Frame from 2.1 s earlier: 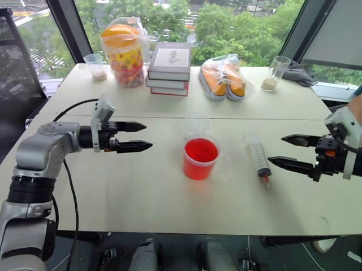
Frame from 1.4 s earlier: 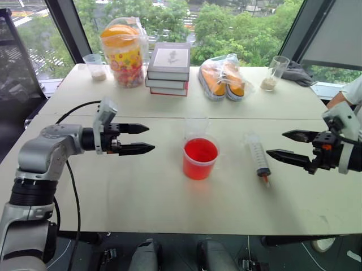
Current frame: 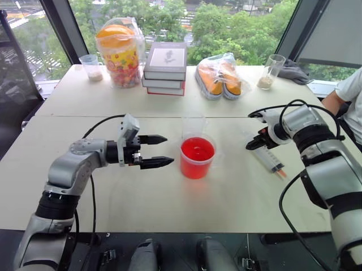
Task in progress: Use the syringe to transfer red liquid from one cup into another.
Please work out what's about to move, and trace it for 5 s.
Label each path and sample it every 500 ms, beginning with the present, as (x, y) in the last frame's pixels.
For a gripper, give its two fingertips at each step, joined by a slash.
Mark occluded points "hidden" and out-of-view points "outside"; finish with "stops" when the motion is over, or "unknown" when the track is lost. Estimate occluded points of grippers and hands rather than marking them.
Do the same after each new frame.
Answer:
clear plastic syringe: (265, 155) (246, 143) (222, 128) (205, 121) (204, 124) (204, 125) (206, 123) (208, 120) (206, 118) (205, 117) (205, 92)
left gripper: (174, 160)/(168, 139) (174, 149)/(168, 129) (174, 136)/(169, 115) (181, 127)/(178, 105) (197, 121)/(197, 98) (209, 115)/(209, 99) (216, 102)/(214, 96) (217, 96)/(214, 90) (214, 95)/(211, 85) (211, 94)/(207, 80) (191, 89)/(186, 75)
right gripper: (245, 148)/(255, 139) (229, 135)/(241, 127) (208, 119)/(224, 112) (193, 112)/(211, 105) (191, 116)/(209, 108) (190, 117)/(209, 109) (192, 115)/(211, 108) (194, 112)/(213, 105) (192, 112)/(211, 105) (190, 112)/(209, 105) (191, 87)/(210, 80)

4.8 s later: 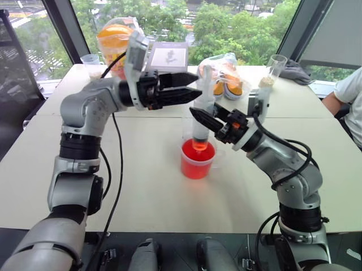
clear plastic syringe: (203, 112) (206, 74) (202, 83) (200, 89) (199, 91) (198, 93) (196, 96) (196, 95) (196, 88) (205, 78) (245, 60)
left gripper: (203, 93)/(199, 77) (183, 83)/(176, 71) (198, 69)/(189, 58) (210, 65)/(200, 55) (213, 60)/(204, 54) (208, 62)/(203, 58) (206, 68)/(201, 64) (201, 72)/(195, 67) (192, 77)/(182, 65) (180, 91)/(167, 77) (171, 107)/(157, 94)
right gripper: (189, 107)/(208, 100) (192, 68)/(211, 62) (190, 78)/(207, 72) (189, 82)/(205, 77) (188, 85)/(203, 79) (186, 87)/(202, 81) (185, 87)/(200, 81) (184, 85)/(200, 79) (185, 79)/(201, 73) (194, 68)/(211, 63) (234, 49)/(248, 46)

